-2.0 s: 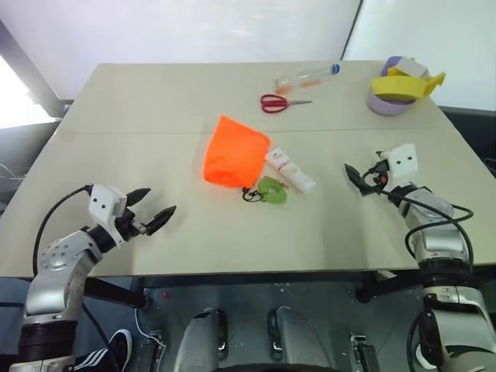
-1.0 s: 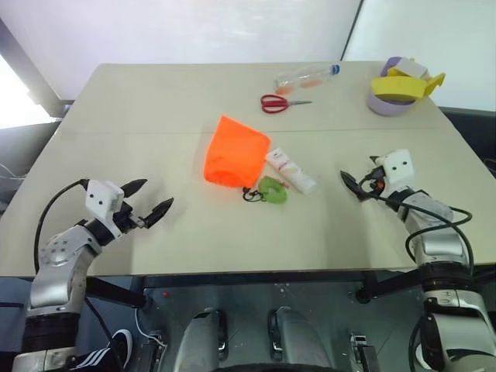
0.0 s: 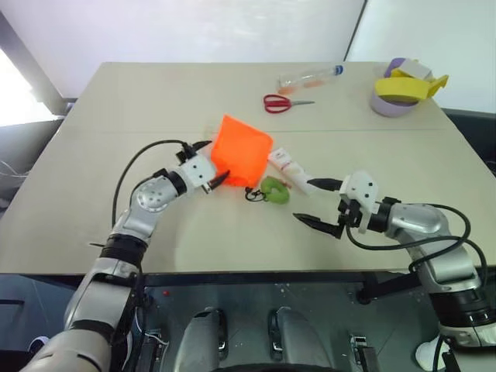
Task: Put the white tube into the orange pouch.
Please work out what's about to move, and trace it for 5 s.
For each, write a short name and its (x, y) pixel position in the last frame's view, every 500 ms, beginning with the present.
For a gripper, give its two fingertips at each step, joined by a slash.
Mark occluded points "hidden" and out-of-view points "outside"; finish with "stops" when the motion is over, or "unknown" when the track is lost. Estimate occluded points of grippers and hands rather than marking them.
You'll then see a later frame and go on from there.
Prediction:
orange pouch: (240, 153) (240, 153) (240, 153) (240, 154) (239, 155) (231, 163) stops
white tube: (295, 170) (295, 170) (295, 170) (295, 170) (295, 170) (295, 170) (293, 170) (293, 170) (288, 170) (283, 169) (269, 196)
left gripper: (212, 141)/(230, 170) (218, 151)/(230, 183) (230, 145)/(241, 179) (232, 148)/(239, 173) (231, 165)/(231, 174) (222, 170)/(224, 176) (225, 160)/(225, 167) stops
right gripper: (292, 214)/(306, 181) (293, 215)/(308, 183) (294, 213)/(309, 182) (294, 211)/(310, 180) (295, 208)/(311, 177) (294, 195)/(312, 166) (295, 184)/(316, 160) (290, 173)/(308, 153) (292, 181)/(308, 163) (294, 185)/(309, 171) (284, 214)/(296, 198)

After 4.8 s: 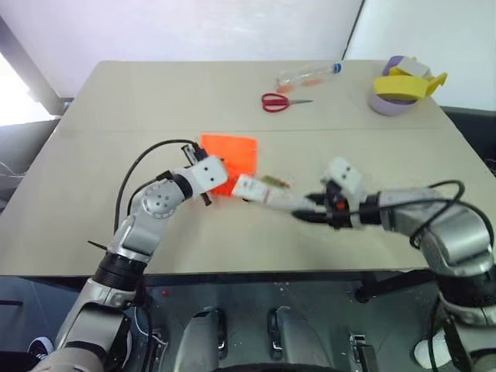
white tube: (274, 196) (261, 197) (250, 194) (245, 188) (241, 184) hidden hidden hidden hidden (228, 180) (228, 180)
left gripper: (224, 159)/(226, 164) (223, 162)/(225, 167) (226, 165)/(227, 171) (232, 169)/(232, 173) (235, 170)/(235, 175) (237, 171)/(237, 176) (238, 171)/(238, 176) (239, 171)/(239, 176) (237, 176)/(237, 181) (229, 183)/(229, 188) (226, 187)/(225, 191)
right gripper: (291, 214)/(303, 197) (274, 215)/(285, 199) (257, 211)/(267, 196) (250, 203)/(260, 187) (246, 200)/(254, 183) (234, 190)/(239, 174) (226, 185)/(231, 165) (223, 193)/(234, 165) (222, 207)/(240, 176) (232, 211)/(254, 182) (252, 193)/(273, 169)

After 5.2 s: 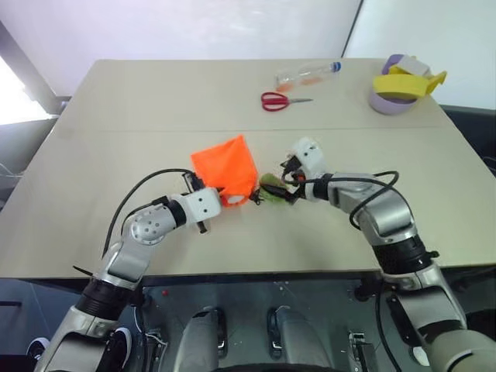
green plush drawstring charm: (273, 188) (271, 188) (294, 180) (311, 179) (309, 169) (308, 166) (307, 165) (306, 160) (304, 163) (301, 179) (299, 177)
left gripper: (224, 188)/(223, 193) (225, 189)/(224, 194) (226, 190)/(225, 195) (229, 173)/(247, 201) (259, 169)/(273, 202) (263, 170)/(276, 201) (263, 174)/(274, 203) (267, 179)/(274, 199) (266, 183)/(268, 188) (254, 187)/(259, 195) (248, 178)/(267, 202)
right gripper: (260, 185)/(281, 164) (267, 186)/(279, 173) (293, 179)/(297, 172) (308, 179)/(313, 174) (307, 169)/(311, 164) (306, 166)/(311, 162) (305, 164)/(310, 160) (304, 159)/(308, 155) (302, 162)/(307, 158) (299, 179)/(303, 174) (297, 177)/(302, 172)

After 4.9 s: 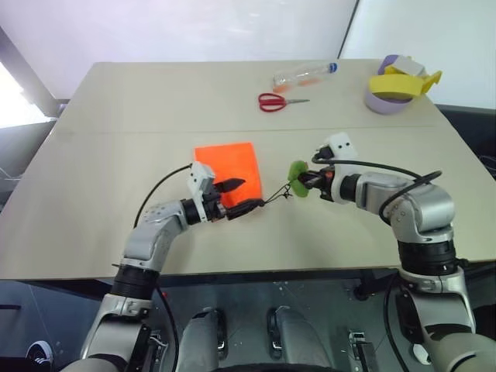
green plush drawstring charm: (299, 178) (298, 170) (295, 153) (294, 152) (294, 152) (292, 154) (288, 158) (284, 161) (284, 148) (283, 140) (280, 139)
left gripper: (246, 181)/(265, 202) (259, 170)/(273, 199) (262, 180)/(269, 208) (268, 180)/(273, 200) (270, 185)/(274, 195) (261, 172)/(264, 181) (253, 167)/(264, 186) (248, 167)/(268, 195) (254, 166)/(274, 196) (251, 165)/(272, 194) (255, 175)/(266, 189)
right gripper: (298, 178)/(302, 174) (297, 170)/(301, 165) (294, 153)/(298, 147) (292, 151)/(297, 145) (292, 151)/(297, 146) (291, 153)/(296, 148) (286, 157)/(291, 152) (282, 160)/(287, 155) (283, 147)/(287, 142) (282, 139)/(286, 134) (279, 139)/(284, 133)

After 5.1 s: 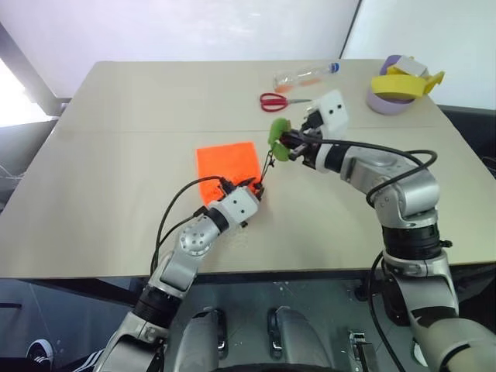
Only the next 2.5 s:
green plush drawstring charm: (280, 139) (279, 140) (286, 142) (341, 147) (334, 153) (326, 160)
left gripper: (256, 177)/(264, 188) (257, 175)/(266, 187) (261, 188)/(266, 193) (259, 198)/(260, 206) (251, 190)/(258, 207) (246, 176)/(261, 205)
right gripper: (279, 139)/(284, 133) (278, 139)/(283, 134) (285, 141)/(290, 136) (339, 150)/(344, 144) (332, 155)/(344, 146) (325, 160)/(345, 150)

